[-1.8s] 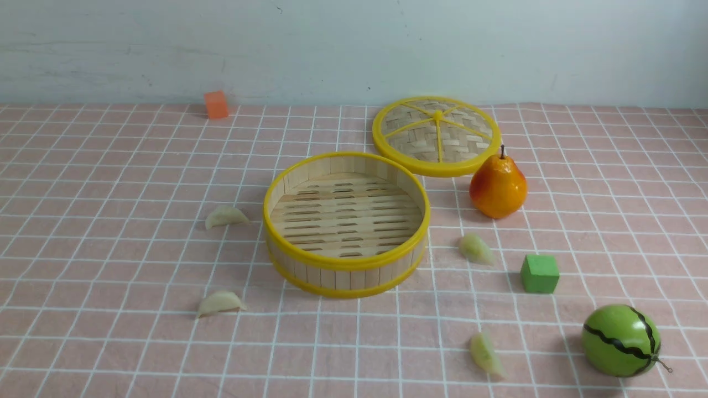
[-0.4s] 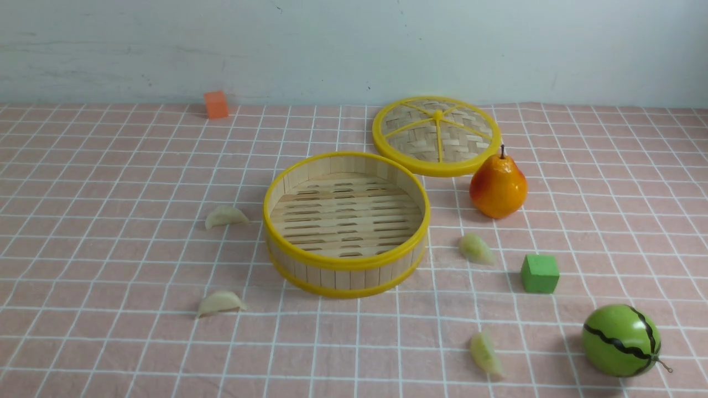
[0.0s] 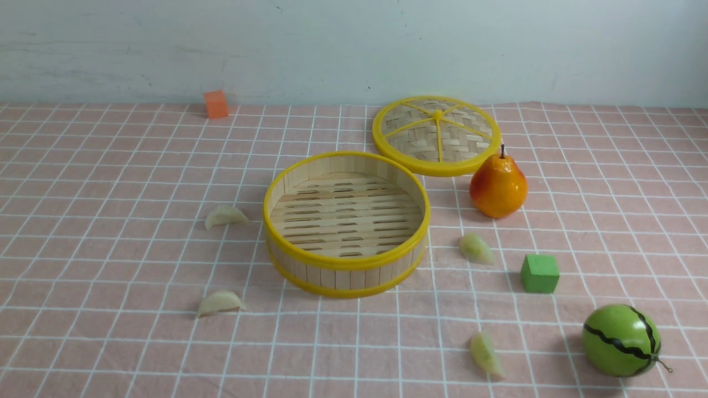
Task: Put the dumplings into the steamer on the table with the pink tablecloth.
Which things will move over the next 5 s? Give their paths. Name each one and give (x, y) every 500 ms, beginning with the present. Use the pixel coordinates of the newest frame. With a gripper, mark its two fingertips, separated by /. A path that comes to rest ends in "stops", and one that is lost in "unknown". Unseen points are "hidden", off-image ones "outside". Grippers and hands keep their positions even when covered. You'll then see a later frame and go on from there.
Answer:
white dumpling: (226, 217) (226, 217) (226, 217) (225, 217) (225, 219) (262, 145) (302, 182) (313, 197) stops
white dumpling: (221, 303) (221, 303) (221, 303) (221, 303) (221, 303) (221, 303) (221, 303) (221, 303) (226, 318) (230, 331) (230, 331)
robot's left gripper: outside outside (209, 190)/(209, 190) (228, 178)/(235, 181) (221, 213)/(240, 224) (236, 145)/(248, 145) (318, 206)/(343, 207) (209, 184)/(256, 191) (226, 285)/(260, 306) (231, 302)/(231, 302) (227, 268)/(231, 268)
robot's right gripper: outside outside (633, 349)/(633, 349) (568, 385)/(569, 385) (563, 381)/(564, 380) (555, 376)/(557, 375) (549, 377)/(552, 375) (549, 395)/(553, 393) (544, 393)/(549, 391) (543, 390)/(549, 387) (542, 386)/(548, 383)

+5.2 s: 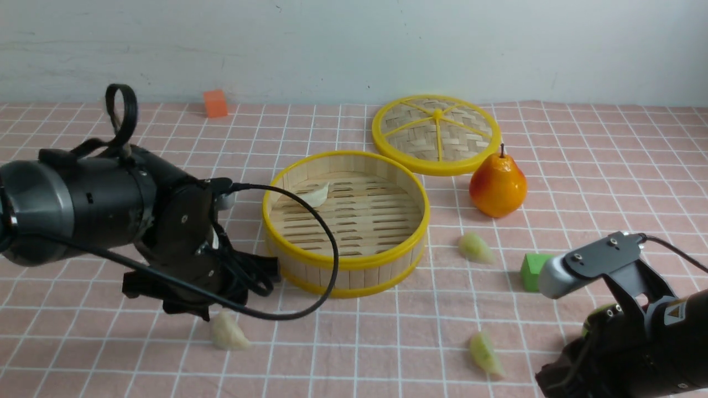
white dumpling: (230, 331) (221, 337) (314, 188) (324, 233) stops
pale green dumpling: (476, 249) (476, 249) (476, 249) (476, 249) (476, 249) (476, 249) (451, 232) (380, 189) (364, 195) stops
robot's left gripper: (213, 308)/(243, 304) (216, 332)/(239, 330) (306, 181)/(324, 182) (308, 213)/(339, 217) (183, 108)/(183, 108) (27, 348)/(27, 348) outside outside outside outside (5, 350)/(5, 350)
robot's right gripper: (541, 386)/(548, 382) (538, 384)/(546, 380) (536, 377)/(545, 372) (535, 377)/(545, 371) (481, 281)/(511, 273) (468, 235)/(496, 228) (468, 254)/(484, 250) (370, 173)/(387, 169) (346, 197)/(374, 188) (490, 237)/(522, 228) (470, 371)/(495, 358)

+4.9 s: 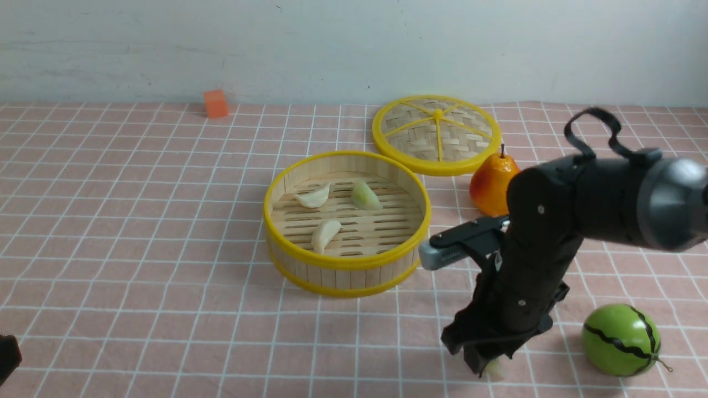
pale green dumpling: (488, 357) hidden hidden hidden (360, 234) stops
robot's left gripper: (4, 350)/(4, 350) (7, 348)/(7, 348) (7, 340)/(9, 341) (6, 348)/(8, 349) (5, 348)/(10, 349) (4, 348)/(10, 349) (3, 349)/(12, 350) (1, 351)/(12, 353) outside/(13, 355) outside/(14, 355) outside/(0, 397)
robot's right gripper: (469, 363)/(499, 348) (447, 270)/(462, 262) (360, 234)/(376, 224) (384, 105)/(420, 87) (612, 124)/(612, 124) outside outside outside outside stops

